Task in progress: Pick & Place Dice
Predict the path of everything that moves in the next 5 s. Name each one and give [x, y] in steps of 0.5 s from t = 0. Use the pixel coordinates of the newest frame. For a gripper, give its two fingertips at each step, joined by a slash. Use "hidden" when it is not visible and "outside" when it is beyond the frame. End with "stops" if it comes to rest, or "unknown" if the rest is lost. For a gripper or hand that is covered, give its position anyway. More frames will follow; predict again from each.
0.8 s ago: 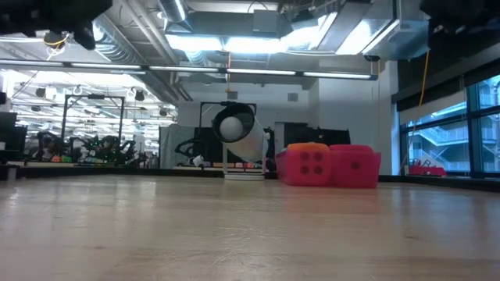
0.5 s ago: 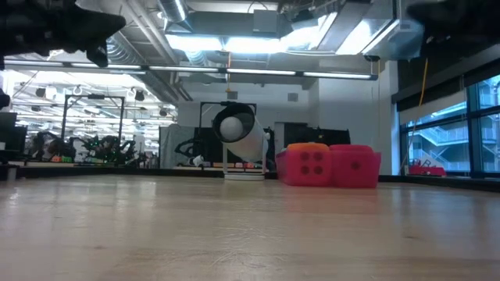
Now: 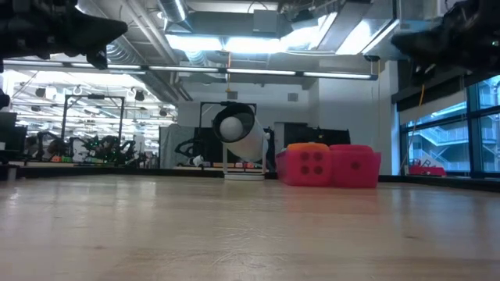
robot's left gripper: [131, 35]/[131, 35] [134, 46]/[134, 46] [133, 59]/[133, 59] [131, 69]/[131, 69] [138, 63]/[138, 63] [140, 69]/[140, 69] stops
robot's right gripper: [393, 37]/[393, 37] [388, 64]/[388, 64] [394, 70]/[394, 70] [393, 78]/[392, 78] stops

